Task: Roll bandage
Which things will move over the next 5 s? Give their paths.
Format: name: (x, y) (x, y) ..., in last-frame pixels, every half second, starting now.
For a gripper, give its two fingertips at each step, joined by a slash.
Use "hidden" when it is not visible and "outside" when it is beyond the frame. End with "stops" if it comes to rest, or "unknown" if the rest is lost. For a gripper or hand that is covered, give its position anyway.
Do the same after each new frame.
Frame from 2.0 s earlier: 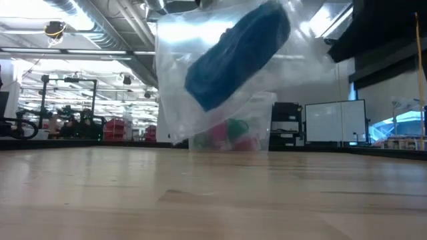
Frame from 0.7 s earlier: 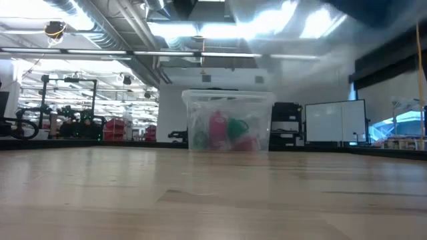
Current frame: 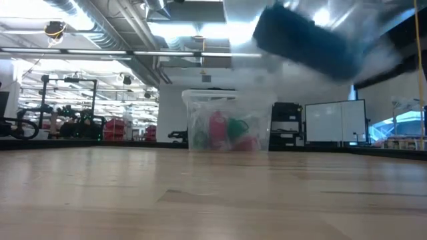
rolled blue bandage: (307, 43) (276, 72) (262, 84) (263, 83) (265, 80) (250, 80) (224, 83) (197, 85) (136, 45) stops
clear zipper bag: (304, 47) (282, 65) (274, 71) (273, 71) (271, 71) (256, 72) (231, 73) (207, 75) (161, 49) stops
robot's right gripper: outside outside outside/(253, 1) outside outside outside outside outside (244, 17)/(244, 18) outside (248, 7)/(246, 12)

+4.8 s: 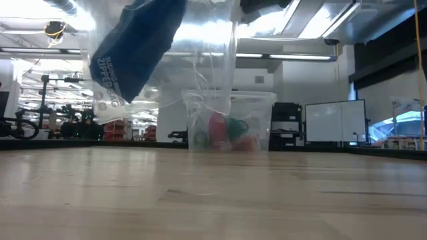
rolled blue bandage: (138, 44) (140, 46) (142, 48) (143, 49) (149, 50) (161, 56) (166, 63) (177, 77) (220, 90) (291, 126) (301, 142)
clear zipper bag: (159, 45) (161, 47) (163, 49) (165, 51) (170, 51) (179, 56) (180, 59) (185, 64) (214, 73) (298, 113) (299, 137)
robot's left gripper: outside outside outside outside outside outside outside outside outside (192, 42)/(195, 41) (177, 73)/(181, 76)
robot's right gripper: (247, 9)/(247, 10) (254, 6)/(250, 13) outside (245, 26)/(244, 28) (248, 80)/(247, 81) (275, 108)/(271, 110) (329, 49)/(308, 61) (256, 11)/(248, 29) (257, 51)/(257, 51) (304, 102)/(304, 102) (297, 129)/(300, 128)

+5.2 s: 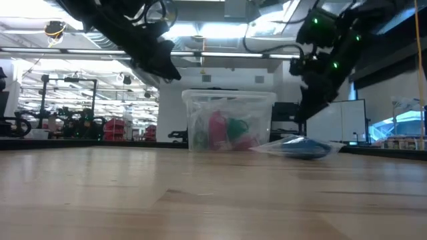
robot's left gripper: (173, 78)/(179, 79) (172, 80)/(178, 79) (170, 80)/(177, 75) (172, 100)/(179, 95) (176, 99)/(183, 93) (182, 101)/(188, 94) (187, 96)/(193, 89) (189, 93)/(194, 86) (189, 93)/(194, 87) (187, 96)/(192, 90) (187, 96)/(192, 90)
robot's right gripper: (295, 124)/(299, 124) (293, 92)/(301, 100) (275, 75)/(286, 86) (262, 96)/(271, 109) (260, 93)/(269, 107) (260, 93)/(269, 107) (260, 92)/(268, 106) (262, 76)/(269, 92) (267, 89)/(276, 105) (267, 83)/(275, 101) (267, 73)/(275, 91)

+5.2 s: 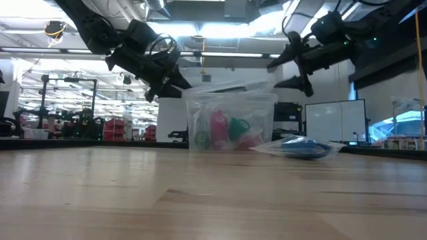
rolled blue bandage: (305, 148) (304, 148) (304, 148) (304, 148) (304, 148) (304, 148) (304, 148) (304, 148) (302, 144) (300, 137) (297, 131)
clear zipper bag: (300, 147) (302, 147) (304, 147) (304, 147) (304, 147) (304, 147) (304, 147) (304, 147) (301, 142) (296, 133) (292, 124)
clear plastic storage box: (230, 122) (239, 122) (248, 123) (251, 123) stops
clear lid with black handle: (230, 89) (233, 88) (236, 86) (228, 71) (213, 53) (192, 58) (181, 100) (170, 142) (165, 159) stops
robot's left gripper: (187, 97)/(192, 90) (187, 97)/(192, 92) (190, 96)/(195, 90) (186, 87)/(191, 82) (154, 22)/(158, 19) (147, 16)/(149, 8) (159, 25)/(160, 15) (165, 40)/(166, 31) (170, 59)/(171, 52) stops
robot's right gripper: (265, 67)/(272, 86) (258, 68)/(265, 85) (253, 62)/(258, 80) (254, 67)/(255, 70) (244, 46)/(244, 48) (237, 77)/(235, 73) (239, 95)/(234, 89) (304, 96)/(302, 97) (321, 129)/(329, 134) (312, 142)/(318, 153) (308, 132)/(308, 132)

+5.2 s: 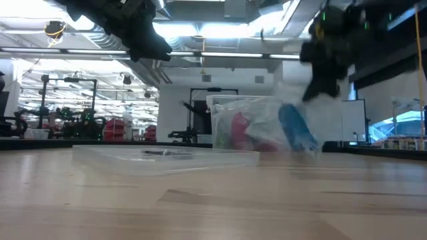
rolled blue bandage: (296, 128) (283, 107) (270, 87) (272, 100) (272, 111) (271, 121) (271, 129) stops
clear zipper bag: (290, 120) (280, 99) (270, 78) (272, 93) (269, 107) (268, 118) (267, 124) stops
robot's left gripper: (169, 60)/(170, 53) (169, 60)/(170, 53) (169, 60)/(170, 54) (169, 60)/(170, 54) (169, 60)/(170, 53) (169, 60)/(170, 53) (169, 60)/(170, 53) (169, 59)/(170, 52) (154, 75)/(155, 69) (113, 120)/(115, 117) (105, 132)/(107, 127)
robot's right gripper: (303, 103)/(303, 103) (278, 35)/(278, 35) (272, 54)/(272, 54) (276, 80)/(276, 80) (266, 98)/(266, 98) (263, 113)/(263, 113) (261, 121)/(261, 121) (264, 101)/(268, 103) (266, 48)/(267, 61) (266, 52)/(255, 64) (256, 137)/(236, 128)

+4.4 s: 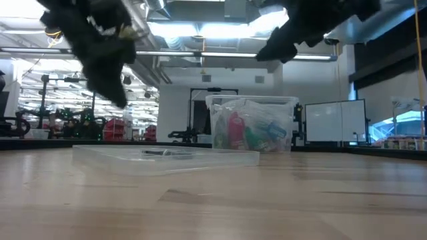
clear lid with black handle: (165, 159) (165, 159) (169, 158) (195, 136) (208, 55) (219, 17) (217, 13) (215, 9) (216, 9) (223, 15) (216, 24)
robot's left gripper: (123, 108)/(125, 104) (102, 134)/(105, 130) (108, 127)/(109, 120) (123, 110)/(124, 100) (151, 24)/(152, 16) (165, 9)/(168, 7) (200, 16)/(205, 20) (207, 1)/(215, 4) outside/(213, 0) (208, 3)/(209, 4) (208, 20)/(208, 21)
robot's right gripper: (266, 48)/(257, 61) (262, 117)/(241, 112) (240, 169)/(235, 165) (242, 135)/(242, 135) (243, 22)/(243, 22) outside outside outside outside outside outside

